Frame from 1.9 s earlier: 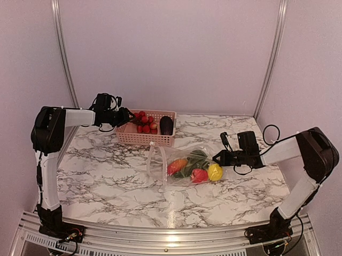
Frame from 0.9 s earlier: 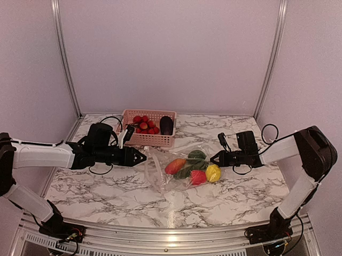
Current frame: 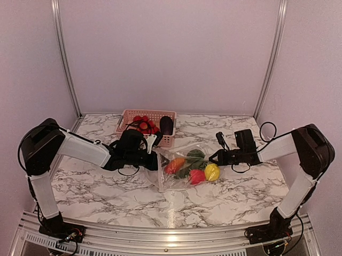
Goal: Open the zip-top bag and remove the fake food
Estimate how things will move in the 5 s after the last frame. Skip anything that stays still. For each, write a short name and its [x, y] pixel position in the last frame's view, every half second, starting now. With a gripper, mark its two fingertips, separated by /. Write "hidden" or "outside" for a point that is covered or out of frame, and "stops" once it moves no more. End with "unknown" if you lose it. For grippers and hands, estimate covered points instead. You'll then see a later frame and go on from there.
orange-red mango: [175, 165] [175, 163] [173, 163] [163, 165] [147, 168] [134, 146] [126, 113] [124, 113] [124, 118] [127, 127] [128, 131]
robot's left gripper: [164, 160]/[168, 162] [168, 161]/[176, 165] [171, 162]/[177, 166] [160, 163]/[165, 166] [140, 172]/[145, 175] [124, 139]/[129, 139] [120, 106]/[125, 105] [118, 116]/[124, 116] [117, 116]/[129, 119] [117, 113]/[130, 114] [117, 128]/[126, 128]

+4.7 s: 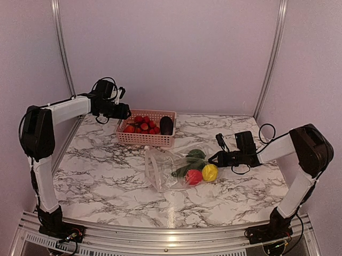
clear zip-top bag: [180, 168] [179, 168] [180, 168] [182, 168] [186, 168] [188, 169] [183, 169] [181, 169] [178, 169] stops
green cucumber: [188, 169] [188, 169] [188, 169] [188, 169] [188, 169] [188, 169] [170, 168] [154, 167] [131, 161] [140, 131] [154, 110]
red apple: [194, 177] [194, 178] [194, 178] [194, 178] [193, 178] [193, 178] [188, 175] [188, 174] [189, 170] [187, 167] [187, 167]
dark green avocado: [196, 157] [196, 157] [196, 157] [195, 157] [195, 157] [194, 156] [188, 158] [189, 158] stops
robot's left gripper: [119, 114]/[130, 115] [119, 136]/[126, 137] [138, 167]/[143, 170] [166, 167]/[171, 171] [174, 168]/[180, 175] [176, 174]/[179, 178] [156, 173]/[159, 178] [142, 175]/[146, 179] [120, 175]/[124, 177] [133, 127]/[137, 126] [152, 119]/[156, 118]

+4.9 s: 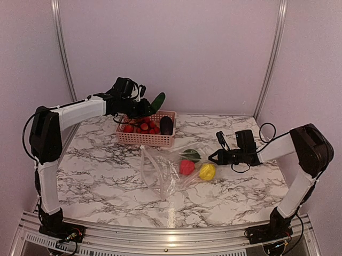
clear zip-top bag: [177, 169] [177, 170] [177, 170] [177, 170] [177, 171] [180, 169] [182, 169] [184, 168] [181, 170] stops
green cucumber: [153, 106] [157, 121] [158, 124] stops
red apple: [187, 167] [187, 167] [187, 167] [187, 167] [187, 167] [181, 168] [184, 170] [185, 169] [161, 170] [140, 148] [123, 116]
yellow fruit: [207, 172] [207, 172] [207, 173] [207, 173] [206, 174] [199, 175] [196, 176] [195, 176] [192, 175] stops
robot's left gripper: [150, 114]/[154, 112] [150, 129]/[156, 127] [138, 123]/[148, 120] [124, 153]/[131, 153] [143, 173]/[147, 172] [165, 169]/[170, 169] [177, 165]/[186, 165] [178, 165]/[187, 166] [159, 167]/[169, 169] [132, 144]/[141, 144] [116, 112]/[126, 109]
robot's right gripper: [209, 158]/[210, 158] [209, 159]/[209, 159] [209, 159]/[209, 159] [209, 160]/[210, 160] [208, 161]/[208, 161] [198, 166]/[198, 166] [194, 168]/[194, 168] [194, 169]/[194, 169] [204, 164]/[204, 164] stops

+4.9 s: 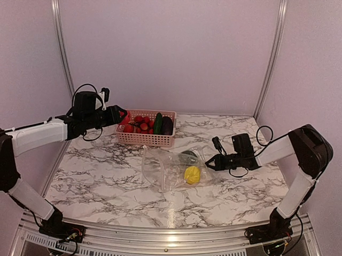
red apple: [123, 117] [124, 113] [128, 116] [131, 119] stops
yellow fruit: [192, 175] [192, 175] [192, 175] [192, 174] [192, 174] [192, 175] [188, 177] [188, 178] [189, 179] [179, 180] [169, 177]
dark green avocado: [189, 158] [189, 158] [188, 158] [188, 157] [188, 157] [188, 157] [185, 158] [184, 159] [183, 161] stops
robot's left gripper: [117, 116]/[126, 113] [119, 111]/[128, 109] [121, 109]/[132, 108] [116, 108]/[130, 106] [122, 131]/[131, 130] [139, 167]/[144, 167] [156, 169]/[161, 169] [168, 178]/[175, 179] [179, 177]/[189, 179] [180, 177]/[189, 179] [161, 180]/[168, 182]
robot's right gripper: [206, 164]/[206, 164] [206, 165]/[206, 165] [205, 165]/[205, 165] [203, 163]/[207, 163] [205, 158]/[212, 157] [204, 166]/[210, 166] [197, 171]/[201, 170] [194, 172]/[194, 172] [190, 173]/[190, 173] [190, 174]/[190, 174] [195, 172]/[195, 172]

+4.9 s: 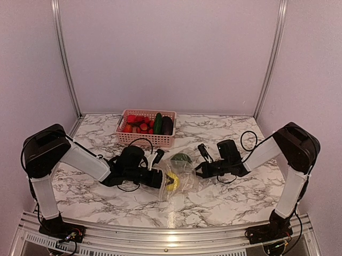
clear zip-top bag: [178, 175] [176, 176] [175, 177] [173, 178] [173, 178] [174, 179] [174, 180] [174, 182] [174, 184] stops
yellow fruit: [171, 181] [160, 158] [148, 134] [137, 111] [146, 118] [146, 123] [139, 131] [137, 133] stops
dark green avocado: [181, 161] [182, 161] [183, 161] [184, 161] [184, 161] [185, 161] [187, 163] [188, 166] [188, 170] stops
robot's left gripper: [165, 180]/[172, 181] [146, 179]/[152, 180] [123, 155]/[128, 155] [129, 112]/[137, 110] [141, 119]/[149, 117] [140, 125]/[152, 123] [127, 113]/[142, 110] [117, 150]/[124, 149] [133, 171]/[135, 171] [140, 178]/[141, 178] [141, 177]/[142, 177]
robot's right gripper: [194, 172]/[194, 172] [199, 171]/[199, 171] [200, 171]/[200, 171] [201, 172]/[201, 172] [201, 172]/[202, 172] [202, 172]/[202, 172] [203, 173]/[204, 173] [204, 175]/[204, 175] [203, 180]/[204, 180] [204, 162]/[211, 163] [195, 163]/[202, 164]

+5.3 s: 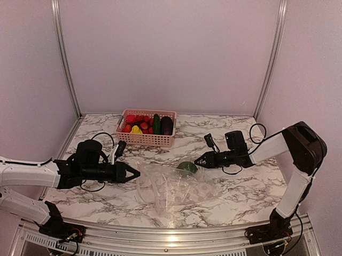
clear zip-top bag: [176, 186] [177, 187] [176, 187] [174, 188] [172, 187] [167, 186] [164, 185] [169, 182] [174, 177] stops
dark green avocado: [187, 169] [184, 170] [178, 173] [176, 176] [171, 182] [159, 183] [153, 183] [148, 177] [131, 159] [117, 117] [119, 115]
robot's left gripper: [138, 175]/[140, 174] [152, 184]/[154, 184] [162, 184]/[165, 184] [165, 181]/[173, 180] [171, 181]/[179, 182] [155, 181]/[165, 182] [150, 181]/[157, 182] [145, 177]/[152, 178] [125, 156]/[130, 155] [112, 112]/[120, 108] [114, 114]/[123, 112]
robot's right gripper: [195, 162]/[199, 163] [194, 165]/[195, 165] [186, 177]/[186, 177] [182, 182]/[182, 182] [175, 189]/[175, 189] [184, 179]/[184, 179] [189, 178]/[189, 178] [192, 178]/[192, 178] [202, 172]/[203, 172] stops

